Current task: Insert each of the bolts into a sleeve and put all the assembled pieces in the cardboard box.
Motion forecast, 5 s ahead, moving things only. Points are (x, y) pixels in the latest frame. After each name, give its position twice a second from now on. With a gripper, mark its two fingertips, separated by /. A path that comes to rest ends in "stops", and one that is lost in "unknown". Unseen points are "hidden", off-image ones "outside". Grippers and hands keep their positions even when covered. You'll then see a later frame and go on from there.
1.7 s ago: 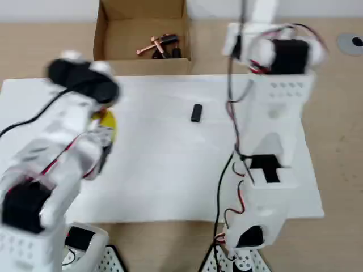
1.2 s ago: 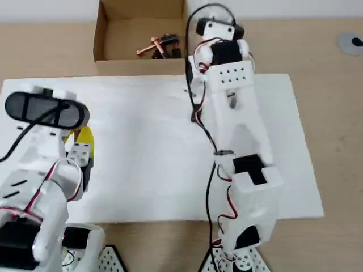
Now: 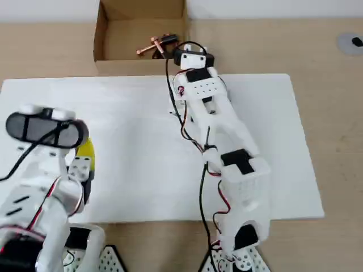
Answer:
copper bolt: hidden hidden hidden (78, 147) (67, 147) (41, 147) (26, 161) (28, 172) stops
black sleeve: (196, 113) (191, 114) (186, 116) (181, 118) (180, 108) (181, 96) hidden (159, 150) (161, 148) (164, 142) hidden
left gripper: (77, 138)/(87, 137) (75, 139)/(86, 139) (74, 141)/(84, 140) (73, 142)/(83, 142) (61, 143)/(71, 141) (33, 141)/(44, 138) (18, 156)/(29, 152) (20, 168)/(31, 164) stops
right gripper: (172, 113)/(211, 112) (173, 115)/(206, 111) (174, 117)/(202, 110) (175, 119)/(197, 109) (174, 110)/(199, 100) (176, 102)/(200, 95) (168, 125)/(188, 117) (153, 153)/(173, 142) (152, 149)/(174, 133) (151, 138)/(178, 119) (159, 138)/(187, 118)

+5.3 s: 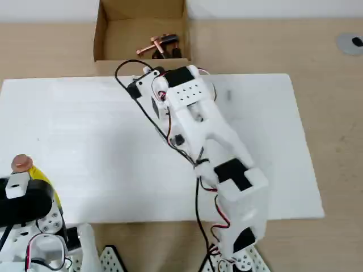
copper bolt: (30, 173) (30, 173) (30, 173) (30, 173) (29, 171) (25, 159) (24, 145) (34, 133) (60, 124) (79, 126) (96, 139)
black sleeve: (178, 138) (176, 137) (174, 136) (176, 133) (176, 129) hidden (177, 127) (146, 155) hidden (124, 169) (125, 170)
left gripper: (21, 169)/(32, 165) (21, 169)/(32, 165) (21, 169)/(32, 165) (21, 169)/(32, 165) (20, 167)/(31, 162) (13, 152)/(24, 146) (9, 137)/(21, 130) (18, 125)/(29, 119) (45, 117)/(57, 111) (66, 120)/(79, 114) (84, 131)/(98, 126)
right gripper: (172, 142)/(199, 121) (170, 140)/(191, 125) (169, 137)/(183, 130) (170, 134)/(182, 130) (172, 124)/(184, 119) (181, 105)/(193, 100) (170, 130)/(183, 124) (139, 157)/(150, 150) (129, 159)/(138, 150) (121, 168)/(128, 157) (118, 173)/(125, 160)

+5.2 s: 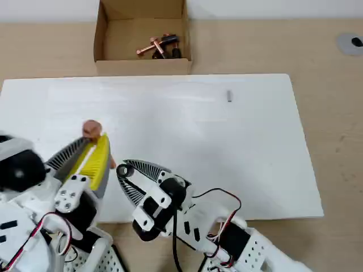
copper bolt: (102, 147) (120, 148) (116, 143) (117, 145) (124, 150) (127, 152) (129, 148) (130, 143) (134, 144) (130, 107) (113, 115)
black sleeve: (125, 171) (128, 170) (133, 169) (136, 165) (137, 165) (137, 164) (137, 164) (138, 165) (140, 168) (136, 139) (136, 141)
left gripper: (91, 137)/(105, 133) (109, 137)/(123, 135) (105, 132)/(119, 130) (106, 135)/(121, 133) (113, 139)/(127, 137) (117, 141)/(130, 139) (118, 137)/(132, 135) (120, 131)/(133, 130) (124, 131)/(137, 131) (120, 138)/(123, 140) (120, 139)/(123, 141)
right gripper: (118, 174)/(125, 161) (121, 173)/(128, 160) (126, 172)/(134, 159) (129, 169)/(137, 156) (130, 169)/(137, 156) (130, 167)/(137, 154) (131, 167)/(138, 153) (132, 168)/(139, 155) (133, 171)/(141, 156) (128, 142)/(140, 133) (128, 143)/(136, 130)

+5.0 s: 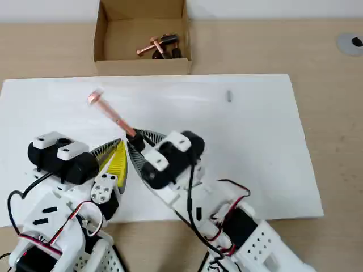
copper bolt: (113, 115) hidden (78, 146) stops
black sleeve: (136, 141) (140, 144) (140, 144) (140, 145) (140, 145) (149, 142) (165, 134) (172, 134) (179, 134) (184, 134) (184, 134)
left gripper: (120, 139)/(123, 141) (98, 128)/(101, 129) (78, 138)/(82, 139) (70, 147)/(75, 150) (69, 149)/(74, 161) (73, 144)/(79, 175) (77, 144)/(84, 183) (76, 142)/(83, 175) (74, 136)/(81, 158) (78, 136)/(84, 155) (81, 142)/(86, 160)
right gripper: (128, 143)/(136, 130) (132, 147)/(142, 135) (132, 148)/(142, 135) (132, 148)/(142, 136) (132, 149)/(142, 136) (142, 145)/(153, 133) (158, 137)/(170, 127) (165, 137)/(177, 127) (172, 137)/(184, 128) (177, 138)/(190, 129) (177, 138)/(189, 129)

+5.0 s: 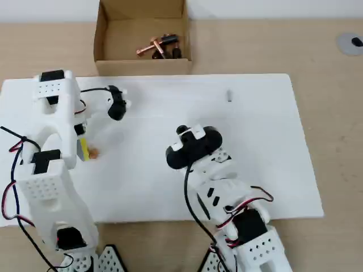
copper bolt: (79, 147) (84, 140) (89, 133) (87, 106) (81, 66) (97, 83) (109, 93) (124, 108) (119, 118) (125, 129) (128, 132)
black sleeve: (184, 134) (184, 133) (184, 132) (174, 132) (157, 133) (147, 138) (137, 147) (135, 152) stops
left gripper: (81, 142)/(86, 160) (84, 135)/(88, 150) (87, 129)/(89, 140) (85, 101)/(89, 106) (80, 60)/(88, 56) (93, 79)/(102, 75) (103, 90)/(113, 86) (119, 104)/(129, 101) (112, 112)/(124, 110) (117, 123)/(129, 121) (121, 125)/(133, 124)
right gripper: (177, 138)/(189, 129) (177, 137)/(189, 128) (177, 136)/(189, 127) (167, 136)/(179, 126) (149, 136)/(161, 125) (140, 141)/(151, 129) (130, 150)/(141, 138) (127, 155)/(138, 142) stops

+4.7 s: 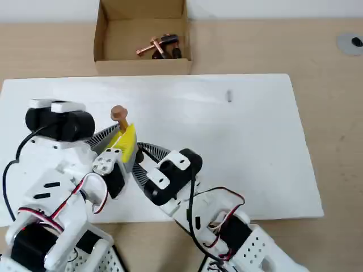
copper bolt: (128, 131) (128, 132) (123, 129) (127, 129) (131, 131) (130, 131) (131, 135) (134, 141) (136, 146) hidden hidden
left gripper: (120, 125)/(133, 124) (121, 126)/(133, 125) (115, 121)/(127, 120) (119, 122)/(131, 120) (123, 123)/(135, 122) (122, 124)/(134, 123) (124, 130)/(139, 131) (126, 140)/(148, 144) (120, 147)/(147, 152) (100, 150)/(130, 154) (80, 154)/(113, 155)
right gripper: (128, 156)/(138, 143) (130, 155)/(140, 142) (130, 154)/(140, 141) (130, 154)/(140, 141) (130, 154)/(140, 141) (130, 155)/(140, 142) (130, 155)/(140, 142) (130, 154)/(141, 141) (132, 134)/(143, 122) (135, 85)/(146, 75) (138, 36)/(150, 28)

